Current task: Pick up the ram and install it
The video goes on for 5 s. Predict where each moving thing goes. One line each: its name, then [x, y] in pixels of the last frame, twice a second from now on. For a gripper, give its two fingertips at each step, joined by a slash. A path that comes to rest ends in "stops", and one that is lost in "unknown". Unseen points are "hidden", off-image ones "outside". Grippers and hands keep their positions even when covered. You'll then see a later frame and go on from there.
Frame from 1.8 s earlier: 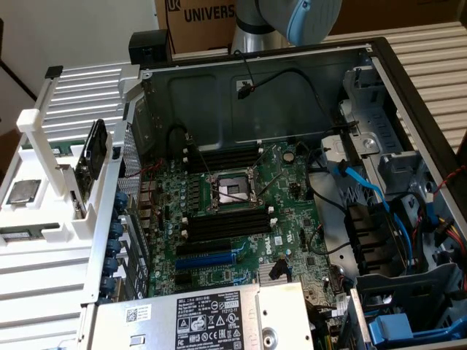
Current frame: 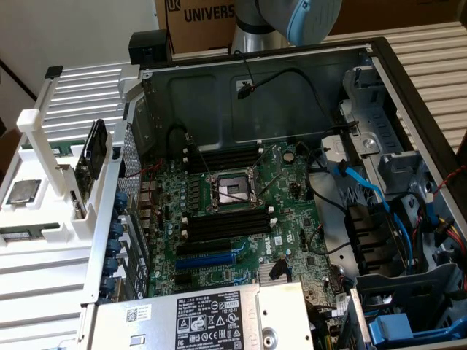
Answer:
black robot gripper: outside outside outside [0, 149]/[2, 141] [0, 156]/[6, 148] [3, 162]/[9, 154] [5, 168]/[12, 159] [7, 172]/[14, 163] [9, 176]/[15, 167] [10, 181]/[16, 172] [10, 186]/[17, 177]

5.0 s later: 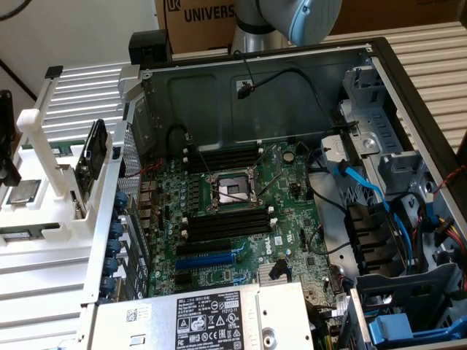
black robot gripper: [10, 186]/[17, 177] [10, 191]/[17, 181] [10, 195]/[17, 184] [10, 200]/[17, 188] [10, 205]/[18, 191] [11, 208]/[19, 194] [11, 210]/[20, 195] [12, 214]/[21, 200] [14, 217]/[22, 204] [17, 222]/[25, 207] [20, 226]/[28, 211]

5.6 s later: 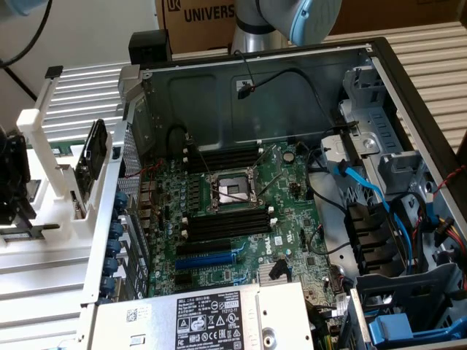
green RAM stick: [19, 233] [19, 233] [19, 233] [19, 233] [19, 233] [19, 233] [19, 233] [18, 233] [14, 225] [7, 211] [2, 198]
black robot gripper: [24, 230]/[31, 216] [26, 232]/[33, 218] [28, 233]/[34, 221] [30, 234]/[35, 223] [32, 235]/[36, 226] [33, 235]/[36, 227] [33, 234]/[36, 228] [33, 234]/[35, 229] [29, 225]/[31, 221] [22, 211]/[23, 207] [15, 197]/[16, 193]

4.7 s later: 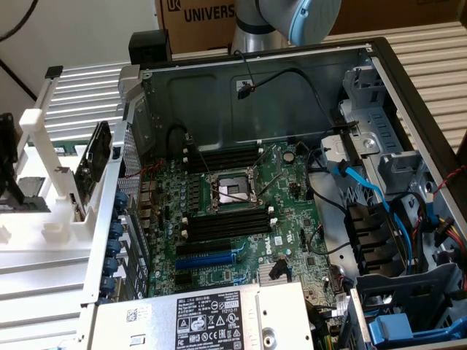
green RAM stick: [4, 206] [0, 192] [0, 184] [0, 176] [0, 168] [0, 158] [0, 147] [0, 141] [0, 137] [0, 128] [2, 116]
black robot gripper: [19, 205]/[20, 201] [12, 192]/[13, 188] [6, 183]/[7, 179] [2, 175]/[3, 171] [0, 167]/[0, 163] [0, 156]/[0, 152] [0, 145]/[0, 141] [0, 139]/[0, 136] [0, 135]/[0, 132] [0, 126]/[0, 122] [4, 114]/[4, 110]

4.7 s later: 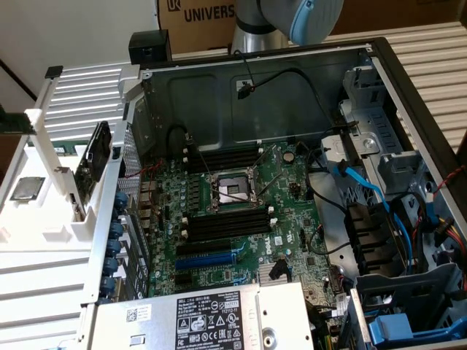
green RAM stick: [0, 125] [3, 110] [6, 96] [9, 81] [13, 69] [22, 69] [35, 69] [51, 68] [74, 65] [88, 63] [99, 62]
black robot gripper: [0, 122]/[0, 119] [7, 108]/[7, 104] [13, 94]/[14, 90] [20, 79]/[21, 76] [27, 68]/[28, 64] [35, 68]/[37, 64] [49, 67]/[50, 63] [64, 66]/[66, 62] [87, 63]/[89, 60] [101, 62]/[103, 58] [112, 61]/[114, 57]

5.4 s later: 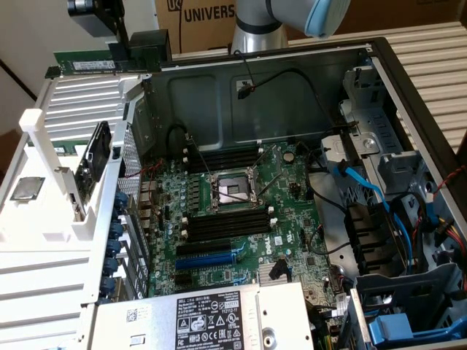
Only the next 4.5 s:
green RAM stick: [107, 61] [120, 62] [141, 65] [166, 70] [176, 77] [185, 84] [194, 91] [201, 98] [207, 105] [212, 111]
black robot gripper: [120, 60]/[122, 56] [133, 60]/[135, 57] [154, 63]/[155, 59] [180, 67]/[180, 63] [189, 74]/[190, 70] [198, 81]/[199, 77] [208, 88]/[209, 84] [215, 95]/[216, 91] [222, 102]/[222, 98] [227, 108]/[227, 105]

